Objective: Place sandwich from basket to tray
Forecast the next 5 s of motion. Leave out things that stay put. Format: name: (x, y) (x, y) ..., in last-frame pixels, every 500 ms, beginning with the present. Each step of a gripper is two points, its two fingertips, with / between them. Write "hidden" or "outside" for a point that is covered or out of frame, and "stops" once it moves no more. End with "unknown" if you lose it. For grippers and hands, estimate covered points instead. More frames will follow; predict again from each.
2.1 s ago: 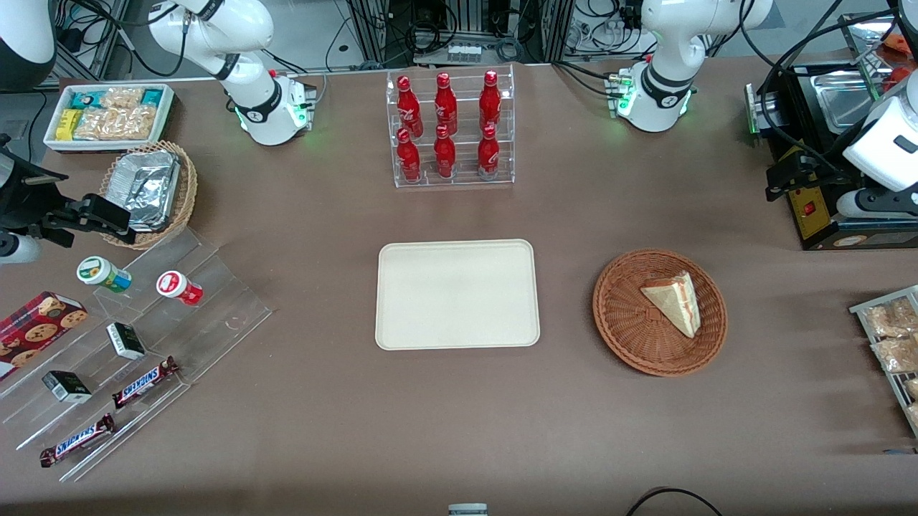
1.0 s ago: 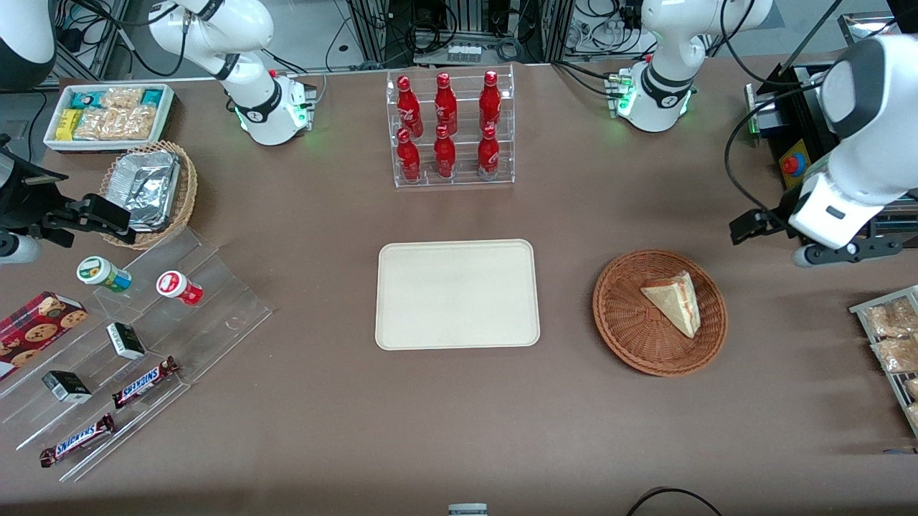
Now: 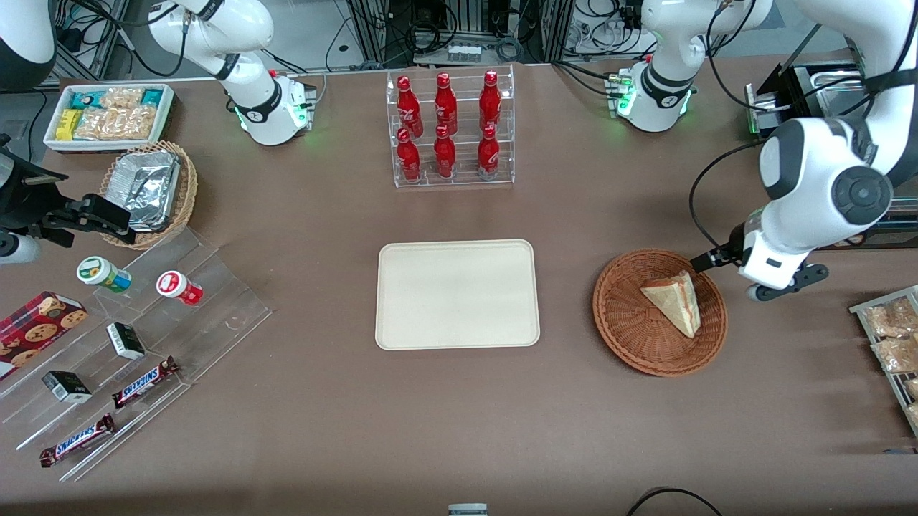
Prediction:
triangular sandwich: (676, 301) (676, 301) (676, 301) (676, 301) (675, 302) (664, 302) (627, 297) (574, 291) (519, 285) (503, 287) (501, 285)
gripper: (698, 266)/(738, 251) (677, 281)/(713, 265) (668, 292)/(703, 276) (671, 292)/(690, 281) (678, 290)/(683, 287) (675, 286)/(679, 285) (633, 276)/(638, 275) (576, 262)/(581, 263) (517, 258)/(522, 258) (500, 263)/(504, 263) (501, 264)/(504, 264)

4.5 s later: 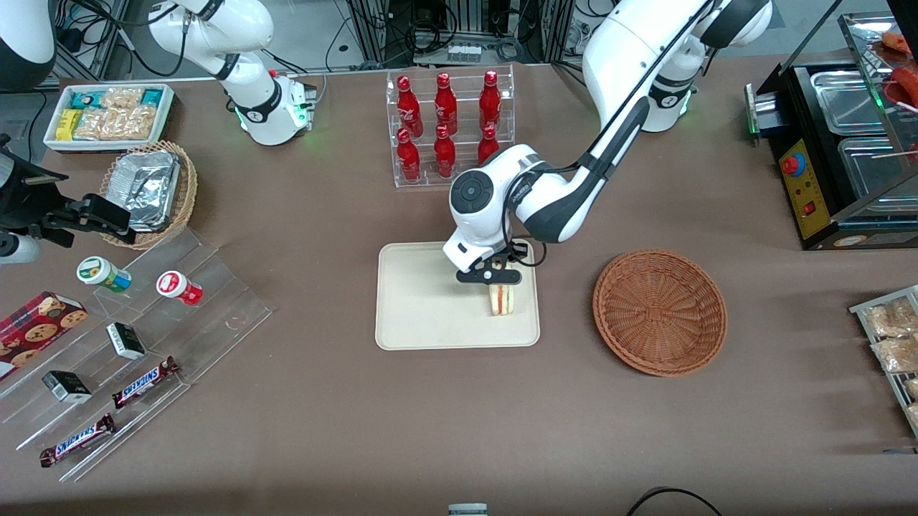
gripper: (500, 264)/(504, 264) (500, 264)/(504, 264) (498, 261)/(501, 261) (495, 260)/(503, 261) (475, 258)/(509, 257) (473, 272)/(512, 266) (495, 295)/(536, 284) (553, 299)/(599, 287) (630, 295)/(679, 282) (680, 276)/(731, 264) (693, 255)/(744, 243)

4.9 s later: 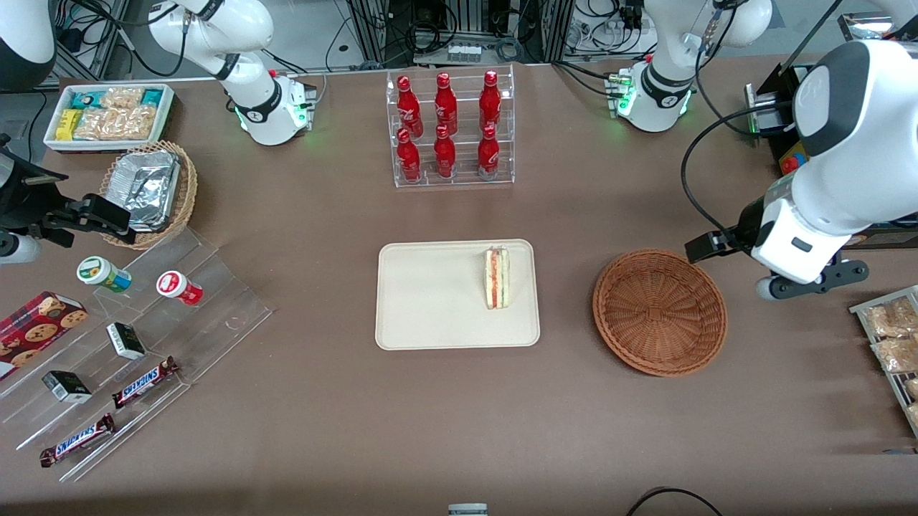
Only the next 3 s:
gripper: (691, 258)/(742, 246) (696, 251)/(747, 239) (714, 250)/(764, 238) (710, 248)/(760, 237) (719, 236)/(772, 228) (737, 219)/(790, 210) (741, 214)/(794, 204)

